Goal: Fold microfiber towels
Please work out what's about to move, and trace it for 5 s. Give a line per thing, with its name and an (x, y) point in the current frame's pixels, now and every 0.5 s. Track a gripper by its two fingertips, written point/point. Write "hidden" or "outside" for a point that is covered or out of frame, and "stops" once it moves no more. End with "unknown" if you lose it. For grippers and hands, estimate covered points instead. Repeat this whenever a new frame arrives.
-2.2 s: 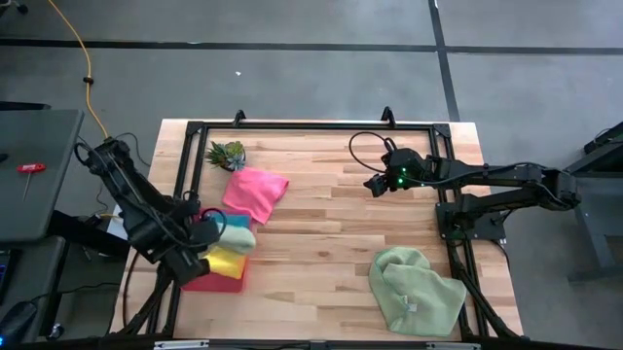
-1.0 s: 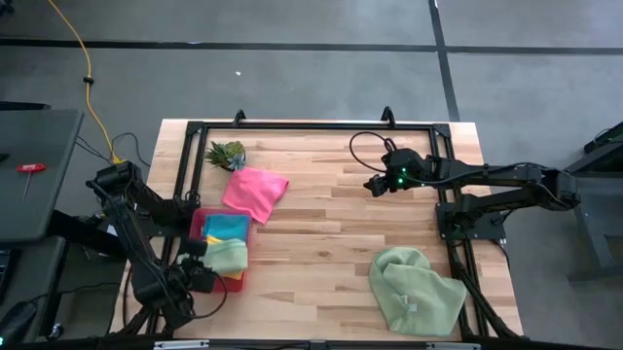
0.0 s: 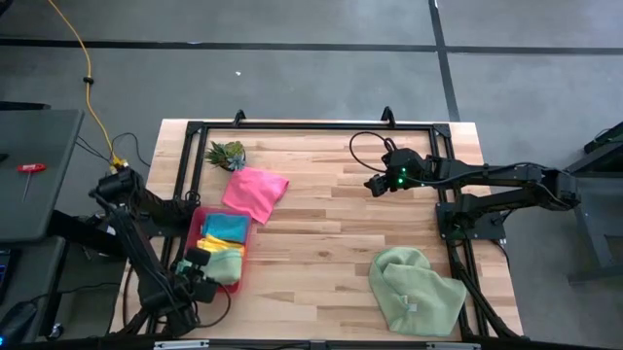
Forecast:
robot's left gripper: (199, 277)/(199, 277) (201, 278)/(199, 284) (206, 274)/(201, 288) (199, 276)/(199, 277) (201, 268)/(201, 268) (214, 249)/(214, 249) (223, 257)/(223, 257) (240, 265)/(240, 265) (237, 278)/(237, 278) (222, 257)/(222, 257) (188, 274)/(188, 274)

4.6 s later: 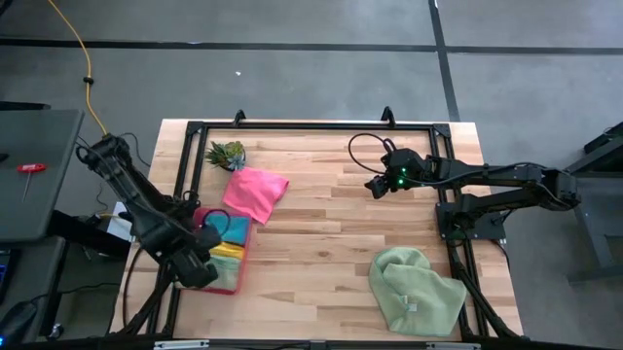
pink towel: (254, 193) (254, 193) (254, 193) (254, 193) (254, 193) (254, 193) (254, 193) (254, 193) (264, 192) (288, 190) (312, 189)
robot's left gripper: (209, 256)/(209, 256) (188, 276)/(188, 276) (194, 277)/(194, 277) (223, 245)/(223, 245) (264, 215)/(264, 215) (273, 205)/(274, 208) (272, 205)/(277, 216) (267, 198)/(276, 205) (267, 205)/(275, 210) (271, 213)/(275, 216) (322, 185)/(322, 185)

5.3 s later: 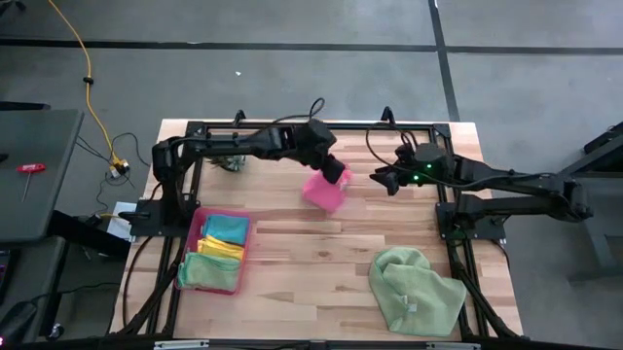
pink towel: (327, 188) (333, 192) (338, 196) (341, 198) (341, 197) (340, 196) (341, 192) (343, 183) (348, 194) (346, 211) (336, 212)
robot's left gripper: (339, 167)/(339, 167) (344, 174)/(344, 174) (318, 175)/(318, 175) (318, 176)/(318, 176) (318, 176)/(318, 176) (318, 176)/(318, 176) (308, 160)/(308, 160) (293, 141)/(293, 141) (293, 200)/(293, 200) (304, 205)/(305, 206) (294, 189)/(300, 198)
robot's right gripper: (370, 176)/(375, 171) (371, 177)/(376, 173) (368, 191)/(373, 185) (368, 201)/(374, 196) (365, 198)/(370, 195) (366, 197)/(368, 196) (378, 184)/(378, 184) (397, 181)/(397, 181) (402, 202)/(402, 202) (389, 192)/(389, 192) (377, 189)/(377, 189)

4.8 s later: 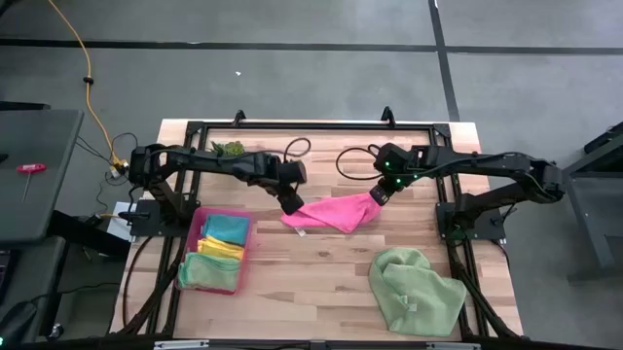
robot's left gripper: (285, 188)/(289, 194) (328, 212)/(333, 223) (348, 224)/(352, 236) (351, 231)/(351, 233) (347, 221)/(347, 221) (329, 199)/(329, 199) (312, 199)/(312, 199) (308, 179)/(308, 179) (305, 177)/(306, 181) (312, 171)/(316, 178) (308, 174)/(311, 182)
robot's right gripper: (378, 190)/(378, 190) (381, 190)/(381, 190) (381, 190)/(381, 190) (380, 189)/(380, 189) (377, 187)/(377, 187) (373, 188)/(373, 188) (368, 193)/(368, 193) (363, 187)/(363, 187) stops

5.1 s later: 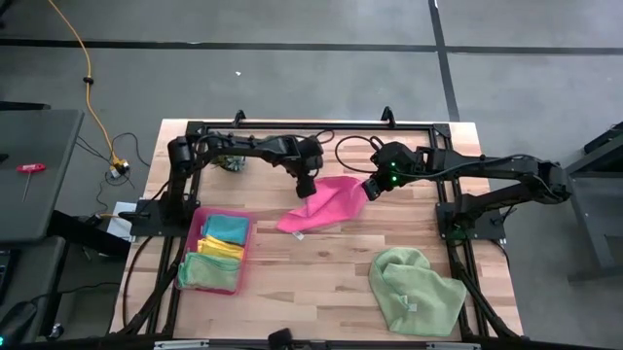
pink towel: (328, 203) (328, 203) (329, 180) (331, 152) (331, 144) (332, 143) (329, 164) (324, 199) (322, 211) (322, 208) (321, 205)
robot's left gripper: (308, 174)/(310, 182) (306, 177)/(308, 186) (301, 184)/(301, 184) (293, 128)/(293, 128) (286, 69)/(286, 69) (285, 118)/(285, 118) (284, 183)/(284, 183) (279, 232)/(279, 232) (279, 222)/(279, 222) (278, 203)/(278, 203) (280, 193)/(280, 193)
robot's right gripper: (363, 187)/(363, 187) (363, 186)/(363, 186) (363, 185)/(363, 185) (379, 151)/(379, 151) (391, 103)/(391, 103) (386, 130)/(386, 130) (382, 179)/(382, 179) (380, 226)/(380, 226) (375, 213)/(375, 213) (373, 200)/(373, 200) (364, 200)/(364, 200)

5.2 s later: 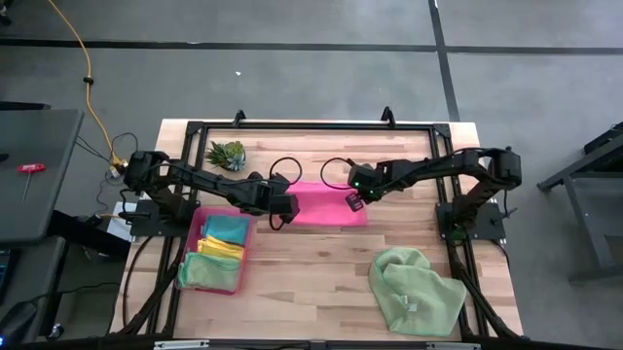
robot's left gripper: (280, 192)/(280, 192) (280, 192)/(281, 192) (278, 183)/(281, 186) (265, 175)/(272, 183) (257, 160)/(266, 169) (267, 162)/(275, 172) (288, 156)/(295, 165) (304, 165)/(309, 173) (266, 174)/(274, 182) (257, 191)/(266, 195) (265, 191)/(275, 196)
robot's right gripper: (364, 196)/(364, 196) (361, 192)/(361, 192) (361, 188)/(364, 186) (360, 178)/(370, 172) (362, 172)/(372, 166) (370, 170)/(381, 163) (370, 187)/(378, 181) (367, 182)/(374, 178) (367, 173)/(375, 171) stops

